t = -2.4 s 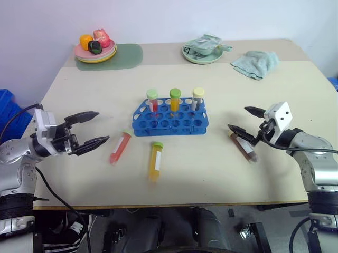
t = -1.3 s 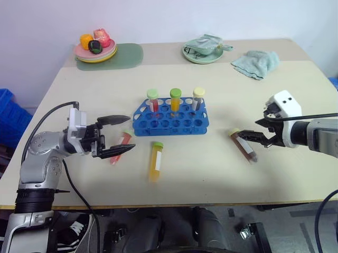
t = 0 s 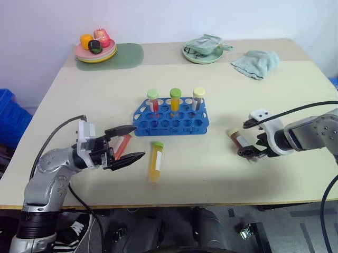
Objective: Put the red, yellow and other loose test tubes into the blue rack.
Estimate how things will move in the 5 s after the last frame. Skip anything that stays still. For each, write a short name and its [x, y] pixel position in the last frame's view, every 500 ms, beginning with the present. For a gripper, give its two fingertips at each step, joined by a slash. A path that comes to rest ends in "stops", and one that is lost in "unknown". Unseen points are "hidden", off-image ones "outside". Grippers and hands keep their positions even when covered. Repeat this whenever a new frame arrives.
brown test tube with cream cap: [243, 145] [243, 145] [243, 145] [242, 144] [244, 103] [225, 88] [193, 97] [194, 102] [193, 105] [193, 111] [194, 115]
left gripper: [137, 127]/[145, 153] [138, 130]/[147, 155] [138, 131]/[147, 156] [138, 129]/[148, 155] [137, 122]/[145, 146] [127, 115]/[135, 137] [120, 114]/[128, 137] [119, 118]/[126, 142] stops
right gripper: [257, 142]/[237, 153] [255, 143]/[237, 154] [252, 146]/[240, 153] [251, 146]/[240, 152] [248, 108]/[237, 112] [227, 94]/[213, 98] [197, 97]/[183, 103] [199, 100]/[187, 107] [198, 103]/[186, 111] [197, 110]/[186, 115] [200, 107]/[182, 119]

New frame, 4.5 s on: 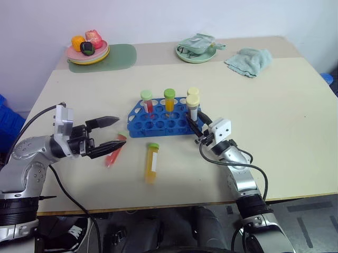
brown test tube with cream cap: [193, 111] [194, 115] [195, 116] [196, 116] [200, 117] stops
red test tube with pale green cap: [116, 149] [116, 149] [116, 149] [117, 148] [121, 147] [123, 147] [124, 147] hidden hidden hidden hidden
left gripper: [120, 119]/[127, 141] [120, 117]/[127, 140] [121, 120]/[127, 142] [124, 125]/[132, 146] [130, 135]/[146, 154] [129, 146]/[147, 158] [139, 142]/[157, 151] [150, 153]/[166, 155] [152, 155]/[165, 154] [153, 158]/[167, 158] [153, 159]/[164, 159]
right gripper: [197, 110]/[186, 115] [200, 107]/[182, 119] [207, 103]/[188, 120] [216, 105]/[202, 127] [219, 112]/[210, 138] [220, 119]/[212, 145] [218, 118]/[211, 144] [216, 117]/[209, 142] [216, 116]/[209, 141] stops

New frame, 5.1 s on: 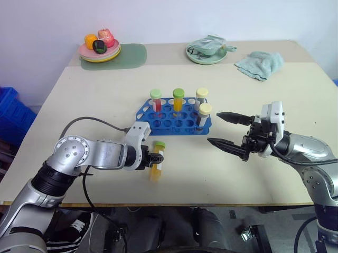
yellow test tube with green cap: [157, 161] [159, 159] [148, 149] [152, 118] [162, 101] [177, 96] [181, 106] [181, 109] [180, 109] [179, 112] [179, 118]
left gripper: [153, 159]/[163, 159] [156, 157]/[166, 156] [147, 143]/[155, 148] [147, 114]/[157, 121] [158, 97]/[168, 104] [173, 92]/[183, 98] [177, 102]/[187, 108] [177, 105]/[187, 111] [176, 106]/[186, 111] [175, 109]/[185, 114] [169, 104]/[186, 119]
right gripper: [216, 114]/[207, 138] [217, 114]/[207, 138] [217, 115]/[207, 139] [217, 114]/[207, 139] [218, 111]/[207, 135] [220, 109]/[208, 133] [219, 103]/[205, 126] [219, 103]/[205, 127] [222, 106]/[208, 129] [225, 107]/[211, 130] [226, 107]/[212, 130]

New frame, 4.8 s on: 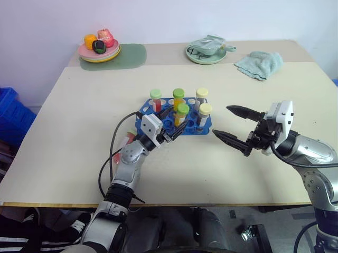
red test tube with pale green cap: [124, 147] hidden [124, 147] [124, 147] [124, 147] [121, 148] [121, 148] [123, 148] [123, 148] [115, 148] [113, 123]
left gripper: [174, 106]/[188, 120] [163, 101]/[182, 116] [132, 108]/[153, 122] [108, 122]/[129, 132] [105, 135]/[124, 143] [120, 137]/[137, 143] [117, 141]/[133, 148] [117, 145]/[129, 151] [117, 147]/[127, 152] [110, 148]/[119, 151] [109, 125]/[120, 127]
right gripper: [226, 107]/[212, 130] [227, 106]/[212, 129] [225, 107]/[212, 130] [218, 113]/[208, 138] [214, 115]/[205, 141] [213, 114]/[204, 140] [214, 113]/[204, 139] [214, 112]/[204, 138] [214, 112]/[204, 138] [213, 111]/[203, 136] [214, 109]/[204, 135]

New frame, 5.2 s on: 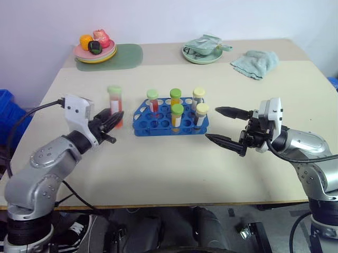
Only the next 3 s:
red test tube with pale green cap: [116, 106] [135, 107] [151, 107] [154, 110] [156, 112] [156, 118] [156, 118]
left gripper: [112, 108]/[124, 111] [131, 106]/[143, 111] [147, 104]/[158, 111] [150, 109]/[161, 113] [152, 111]/[163, 115] [139, 108]/[159, 122] [106, 112]/[126, 129]

